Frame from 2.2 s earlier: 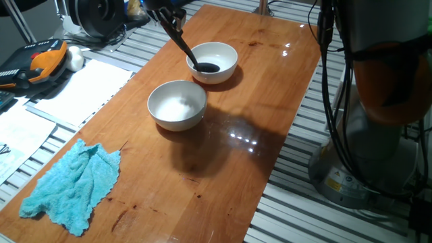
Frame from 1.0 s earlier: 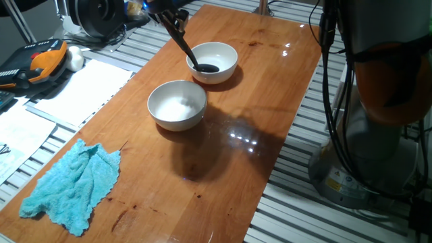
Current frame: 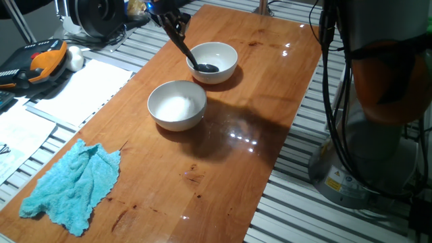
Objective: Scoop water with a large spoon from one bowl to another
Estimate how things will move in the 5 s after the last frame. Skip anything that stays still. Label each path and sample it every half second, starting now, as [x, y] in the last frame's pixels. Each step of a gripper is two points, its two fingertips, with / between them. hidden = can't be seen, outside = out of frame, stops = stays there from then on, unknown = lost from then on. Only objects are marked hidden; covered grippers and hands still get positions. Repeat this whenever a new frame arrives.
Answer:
black ladle with red tip: [192, 54] [193, 55] [194, 56] [193, 56] [193, 57] [193, 58] [193, 58] [195, 61] [198, 64] stops
gripper: [174, 35]/[181, 38] [174, 39]/[181, 42] [172, 42]/[179, 45] [170, 44]/[176, 48] [169, 47]/[176, 50] [171, 51]/[177, 54] [170, 52]/[177, 55] [170, 51]/[177, 54] [173, 48]/[181, 52] [173, 49]/[181, 52] [171, 54]/[179, 57]

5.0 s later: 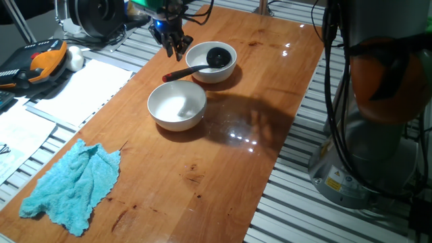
gripper: [171, 54]/[179, 57] [173, 59]/[181, 62] [179, 62]/[187, 66] [181, 63]/[189, 67] [187, 62]/[195, 66] [186, 63]/[199, 68] [186, 66]/[198, 71] [183, 66]/[196, 71] [182, 68]/[195, 73] stops

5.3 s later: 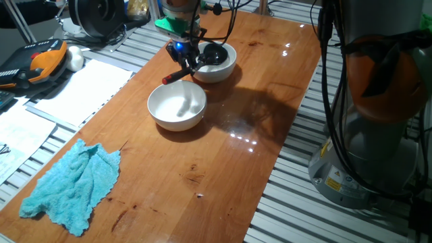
black ladle with red tip: [198, 64] [198, 62] [199, 61] [199, 60] [200, 59] [199, 57] [197, 55] [196, 54] [198, 51] [199, 49] [203, 51]
gripper: [185, 70]/[191, 73] [185, 68]/[191, 70] [185, 66]/[191, 69] [186, 62]/[192, 64] [187, 59]/[194, 61] [189, 55]/[196, 57] [188, 49]/[195, 50] [188, 48]/[195, 49] [189, 44]/[196, 46] [190, 41]/[197, 43] [194, 43]/[201, 44]

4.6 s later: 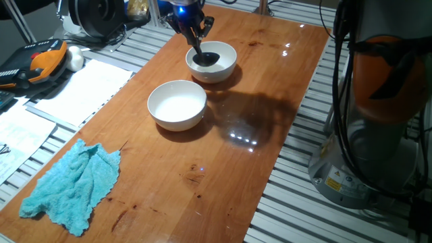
black ladle with red tip: [199, 49] [204, 51] [208, 54] [212, 56] [212, 55] [212, 55] [212, 54] [212, 52] [213, 55] stops
gripper: [190, 41]/[197, 42] [196, 44]/[203, 45] [201, 50]/[208, 51] [203, 52]/[210, 54] [203, 52]/[210, 53] [203, 48]/[210, 48] [200, 45]/[208, 45] [202, 47]/[209, 46] [203, 52]/[210, 51] [204, 54]/[211, 53] [203, 56]/[210, 55]

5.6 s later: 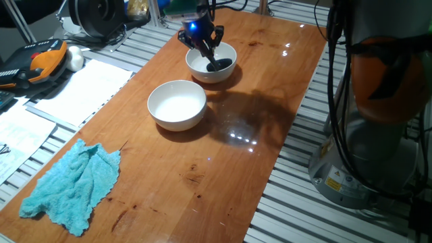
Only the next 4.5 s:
black ladle with red tip: [213, 57] [211, 56] [210, 54] [209, 52] [207, 48] [205, 46] [203, 46] [200, 45] [198, 45] [194, 45]
gripper: [204, 53]/[211, 53] [202, 50]/[210, 50] [202, 47]/[209, 47] [201, 45]/[208, 46] [199, 41]/[206, 42] [198, 39]/[205, 40] [195, 37]/[203, 38] [191, 36]/[199, 37] [189, 36]/[196, 37] [183, 36]/[191, 37]

